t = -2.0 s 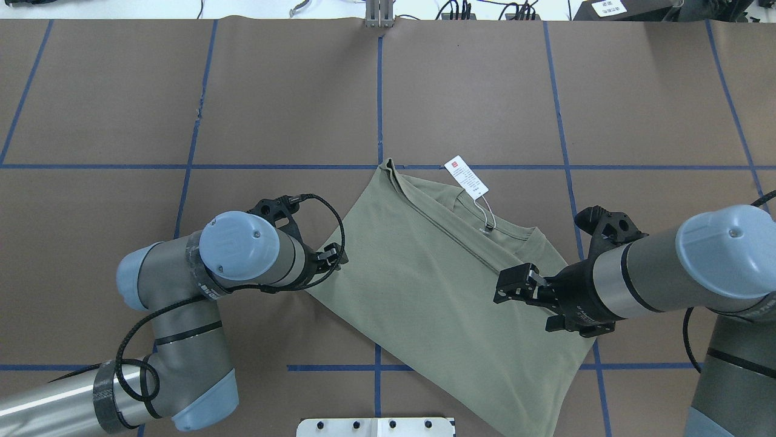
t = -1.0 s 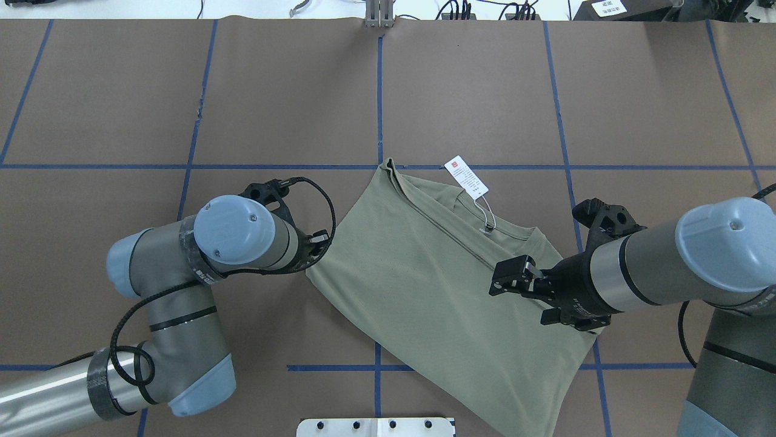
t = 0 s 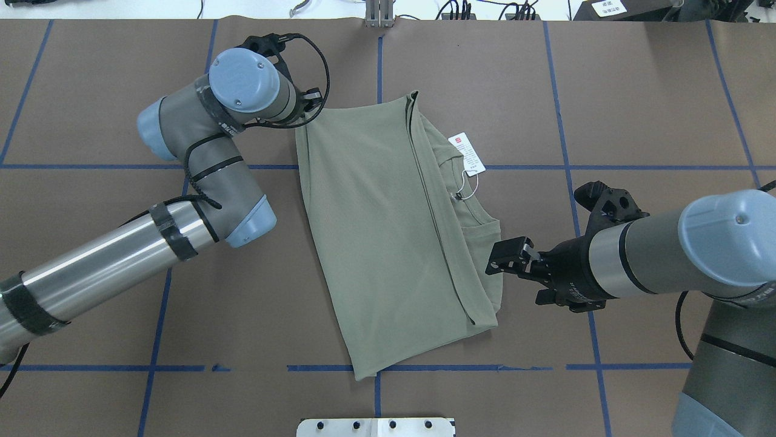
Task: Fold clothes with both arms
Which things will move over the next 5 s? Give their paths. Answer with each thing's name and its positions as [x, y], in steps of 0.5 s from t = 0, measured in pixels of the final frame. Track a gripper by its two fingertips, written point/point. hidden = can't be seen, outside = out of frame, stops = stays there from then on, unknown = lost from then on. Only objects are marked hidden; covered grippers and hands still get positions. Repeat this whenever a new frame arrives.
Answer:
olive green shirt: [392, 233] [391, 220] [390, 208] stops
robot's left gripper: [300, 113]/[301, 112] [330, 75]/[332, 74] [326, 65]/[345, 61] [295, 76]/[335, 70] [242, 106]/[285, 107] [218, 120]/[264, 125] stops
robot's right gripper: [489, 270]/[535, 297] [490, 268]/[535, 295] [491, 265]/[536, 291] [480, 258]/[527, 278] [444, 275]/[493, 282] [420, 296]/[467, 297] [423, 307]/[469, 306] [438, 312]/[485, 309] [472, 311]/[519, 308] [488, 305]/[537, 302] [461, 263]/[509, 257]

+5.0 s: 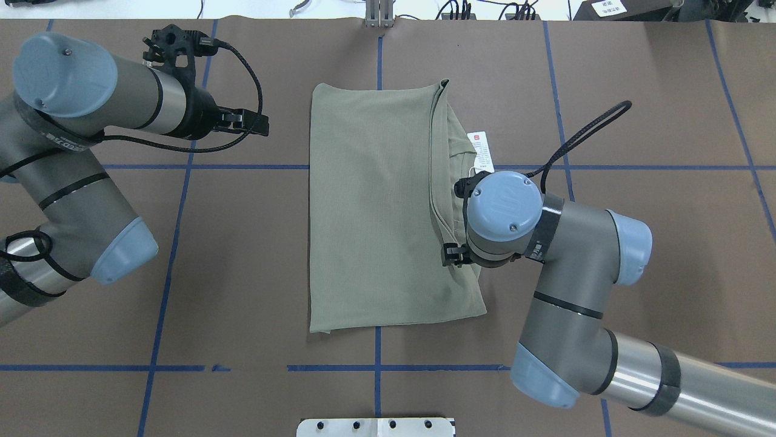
robot's left gripper: [221, 124]/[266, 129] [223, 124]/[267, 129] [224, 125]/[268, 129] [225, 124]/[268, 129] [225, 124]/[268, 129] [226, 126]/[269, 130] [226, 126]/[270, 130] [219, 117]/[262, 120] [216, 104]/[260, 109] stops
robot's right gripper: [461, 262]/[508, 256] [438, 225]/[482, 220] [432, 220]/[475, 214] [436, 223]/[479, 218] [447, 225]/[490, 220] [467, 228]/[511, 223] [491, 218]/[536, 213] [477, 179]/[521, 173] [451, 151]/[492, 146] [438, 145]/[479, 140] [448, 151]/[489, 145]

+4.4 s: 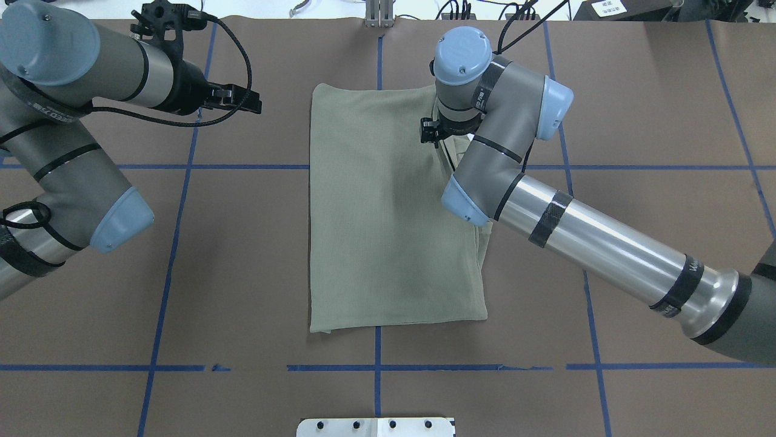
robot's left gripper: [215, 102]/[259, 107] [217, 102]/[261, 106] [217, 101]/[261, 105] [223, 110]/[266, 112] [266, 187]/[309, 175] [302, 278]/[344, 259] [303, 318]/[344, 299] [304, 320]/[342, 303] [313, 317]/[339, 306] [315, 317]/[337, 307] [320, 315]/[332, 310]
robot's right gripper: [438, 145]/[480, 140] [447, 150]/[488, 145] [456, 148]/[497, 142] [452, 147]/[494, 143] [484, 174]/[531, 175] [497, 194]/[546, 200] [497, 208]/[546, 214] stops

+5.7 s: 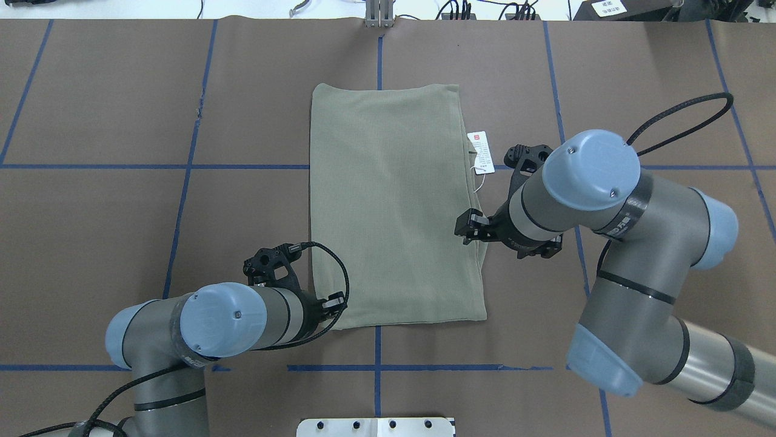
olive green shirt: [394, 209] [394, 209] [394, 210] [394, 210] [394, 210] [394, 210] [394, 210] [392, 214] [390, 218] [387, 228] [382, 247]
robot's left gripper: [328, 311]/[331, 310] [330, 311]/[332, 310] [332, 312]/[334, 310] [334, 312]/[337, 311] [335, 313]/[338, 311] [338, 312]/[341, 311] [338, 312]/[341, 311] [338, 312]/[341, 311] [336, 312]/[339, 311] [323, 337]/[326, 336] [304, 372]/[308, 371]
robot's right gripper: [469, 240]/[518, 252] [447, 276]/[493, 296] [439, 308]/[484, 329] [444, 304]/[488, 324] [445, 294]/[488, 314] [444, 297]/[487, 317] [447, 299]/[482, 316] [459, 303]/[463, 304] [448, 294]/[450, 295] [435, 314]/[438, 315] [429, 343]/[432, 344]

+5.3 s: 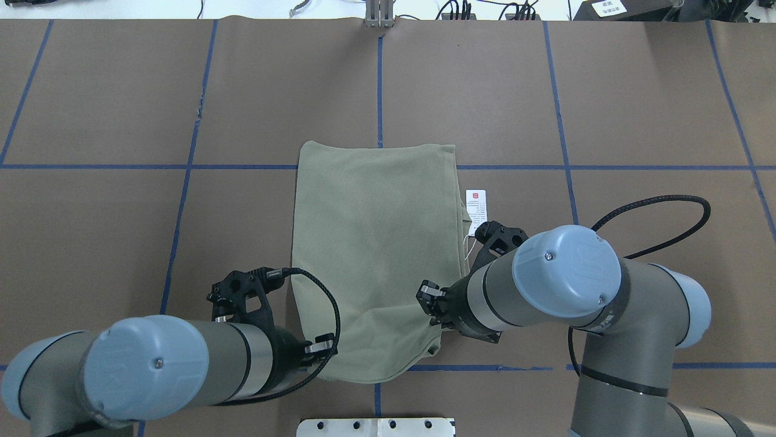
olive green shirt: [378, 259] [382, 242] [385, 225] [388, 211] stops
robot's left gripper: [318, 354]/[321, 353] [319, 262]/[322, 261] [334, 220]/[337, 219] [324, 187]/[327, 186] [328, 171]/[331, 170] [301, 130]/[320, 122] [250, 100]/[294, 87] [213, 82]/[259, 75] [203, 79]/[249, 72] stops
robot's right gripper: [435, 320]/[438, 322] [460, 255]/[463, 257] [462, 211]/[465, 213] [446, 192]/[448, 194] [435, 178]/[441, 183] [424, 141]/[451, 167] [403, 142]/[438, 173] [379, 207]/[421, 228] [384, 219]/[427, 229] [385, 197]/[427, 206] [391, 148]/[431, 156]

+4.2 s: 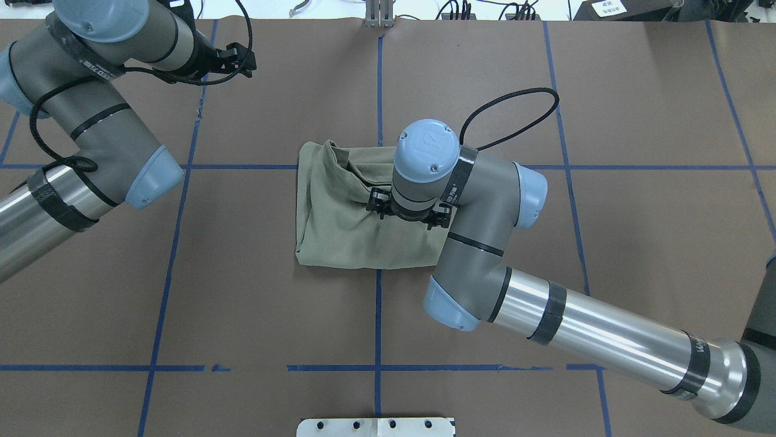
robot's left gripper: [203, 78]/[249, 72] [202, 79]/[248, 72] [201, 79]/[247, 72] [193, 71]/[239, 66] [119, 32]/[167, 40] outside/[25, 27] outside outside outside outside outside
robot's right gripper: [385, 216]/[427, 225] [386, 183]/[427, 192] [393, 136]/[433, 144] [407, 104]/[447, 113] [498, 80]/[543, 85] [668, 95]/[715, 95] outside outside outside outside outside

